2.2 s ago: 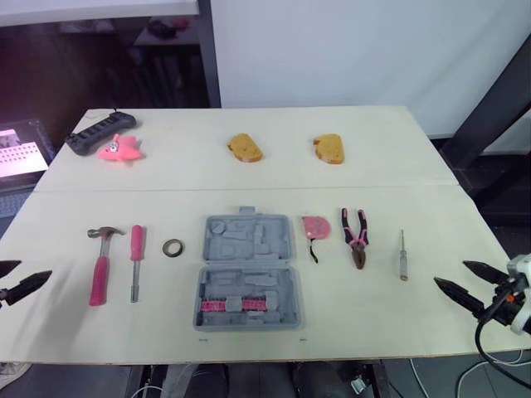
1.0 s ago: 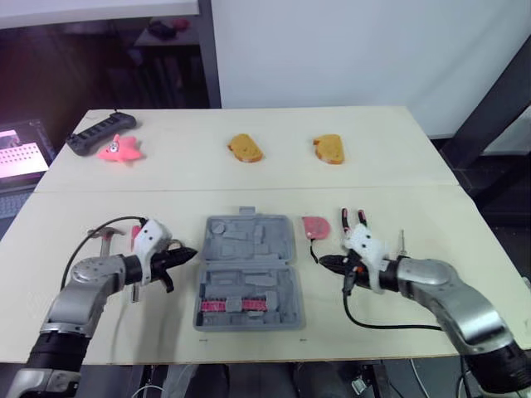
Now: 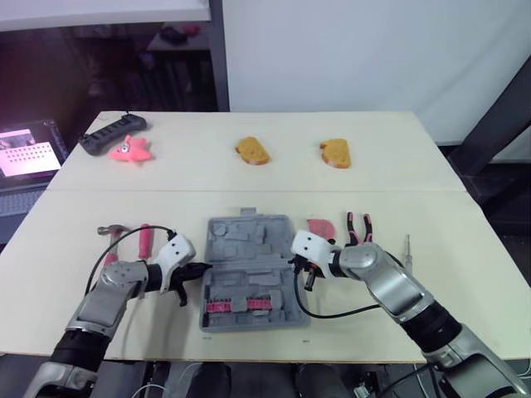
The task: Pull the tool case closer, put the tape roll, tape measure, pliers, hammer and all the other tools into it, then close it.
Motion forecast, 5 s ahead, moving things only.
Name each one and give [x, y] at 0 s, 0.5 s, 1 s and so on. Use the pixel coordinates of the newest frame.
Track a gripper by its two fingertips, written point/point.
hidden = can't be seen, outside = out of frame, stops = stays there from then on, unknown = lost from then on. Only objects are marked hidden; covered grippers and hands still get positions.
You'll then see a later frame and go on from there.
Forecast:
grey tool case: [252, 272] [251, 284] [251, 305] [251, 312] stops
left gripper: [211, 265]/[212, 267] [211, 274]/[212, 277] [208, 295]/[209, 298] [208, 301]/[209, 304] [207, 303]/[208, 306] [190, 305]/[191, 307] [147, 308]/[149, 311] [42, 293]/[54, 299] [0, 284]/[27, 297] [42, 250]/[75, 262] [133, 239]/[145, 266]
right gripper: [288, 260]/[288, 263] [290, 277]/[290, 279] [293, 295]/[293, 298] [293, 303]/[293, 306] [293, 305]/[293, 308] [307, 301]/[307, 303] [344, 289]/[344, 292] [431, 274]/[418, 291] [463, 271]/[440, 295] [397, 237]/[377, 267] [305, 232]/[294, 272]

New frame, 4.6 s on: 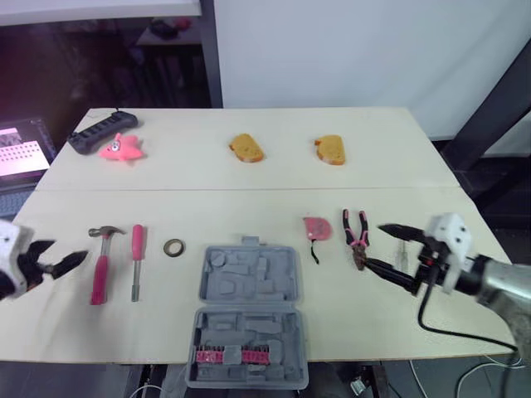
black tape roll: [175, 247] [175, 247] [175, 247] [176, 247] [193, 240] [215, 251] [220, 256] stops
left gripper: [56, 240]/[89, 251] [153, 239]/[158, 269] [173, 243]/[174, 273] [179, 248]/[180, 260] [196, 244]/[196, 250] [217, 254]/[215, 260] [223, 257]/[220, 264] [225, 258]/[222, 266] [226, 248]/[225, 261] [227, 241]/[227, 257] [227, 246]/[227, 261]
right gripper: [377, 226]/[357, 258] [287, 234]/[278, 276] [277, 237]/[267, 280] [273, 237]/[263, 278] [271, 237]/[259, 277] [270, 236]/[257, 276] [272, 236]/[258, 275] [273, 236]/[258, 274] stops

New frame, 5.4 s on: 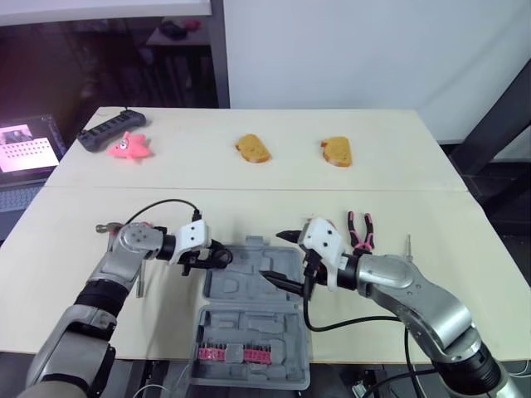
pink tape measure: [319, 229] [319, 229] [319, 229] [319, 229] [319, 229] [319, 229] [319, 229] [319, 229] [319, 229] [323, 247] [329, 299]
left gripper: [227, 250]/[227, 265] [228, 248]/[229, 263] [175, 238]/[179, 252] [40, 274]/[61, 290] [35, 279]/[64, 297] [112, 262]/[133, 288] [190, 252]/[202, 288] [196, 254]/[207, 290] [199, 253]/[209, 292] [205, 257]/[214, 295] [210, 264]/[217, 304]
right gripper: [275, 235]/[258, 270] [280, 228]/[264, 264] [324, 228]/[307, 260] [419, 256]/[396, 282] [436, 258]/[411, 282] [390, 251]/[363, 267] [339, 245]/[311, 250] [327, 245]/[305, 248] [322, 248]/[318, 248] [331, 268]/[326, 269] [335, 327]/[331, 328]

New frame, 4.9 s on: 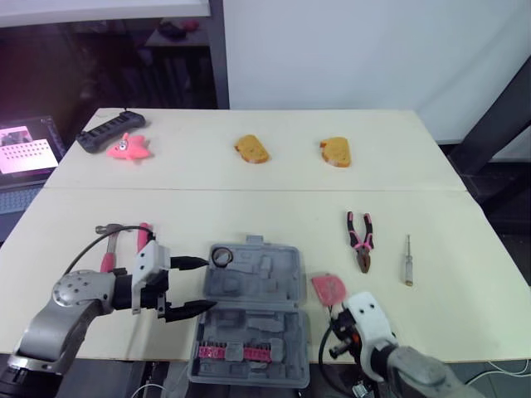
pink tape measure: [329, 289] [329, 316] [328, 320] [327, 320] [327, 321] [326, 322] [304, 295] [282, 267] stops
left gripper: [210, 263]/[217, 303] [210, 265]/[217, 306] [209, 264]/[217, 303] [207, 267]/[214, 307] [204, 273]/[210, 316] [201, 280]/[206, 326] [200, 270]/[206, 314] [199, 260]/[207, 300] stops
right gripper: [335, 317]/[331, 318] [335, 344]/[329, 345] [343, 311]/[334, 339] [341, 291]/[336, 333] [331, 297]/[334, 336] [320, 303]/[331, 339] [302, 280]/[307, 311] [286, 255]/[282, 281] [286, 252]/[282, 280] [283, 246]/[280, 281] [279, 243]/[274, 271]

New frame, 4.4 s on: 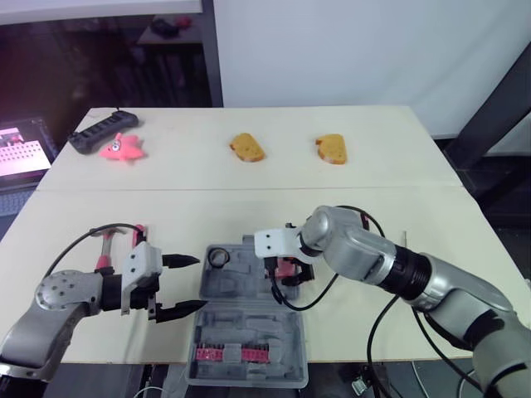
right gripper: [284, 247]/[281, 283] [280, 243]/[276, 273] [275, 240]/[270, 264] [279, 244]/[271, 265] [284, 250]/[275, 269] [282, 253]/[276, 266] [280, 256]/[277, 264] [279, 260]/[279, 262] [279, 257]/[277, 264] stops

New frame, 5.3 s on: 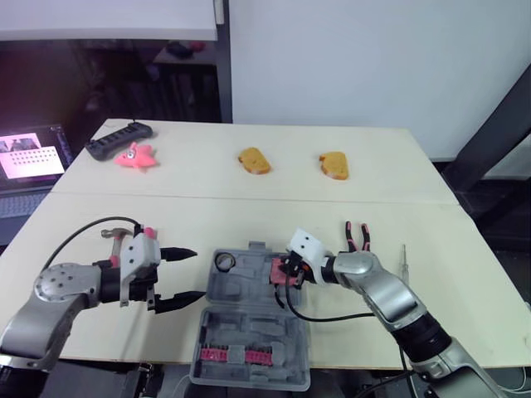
left gripper: [198, 254]/[207, 293] [200, 253]/[208, 292] [200, 254]/[208, 293] [200, 254]/[208, 293] [192, 252]/[202, 289] [171, 250]/[184, 284] [113, 260]/[132, 287] [0, 286]/[29, 303] [66, 263]/[90, 285] [132, 256]/[148, 285] [184, 260]/[194, 296]
right gripper: [281, 260]/[278, 267] [285, 269]/[282, 277] [286, 269]/[284, 277] [285, 261]/[283, 269] [294, 254]/[291, 262] [315, 239]/[311, 247] [370, 246]/[359, 257] [476, 284]/[448, 303] [435, 256]/[404, 270] [398, 250]/[368, 257] [370, 255]/[346, 257]

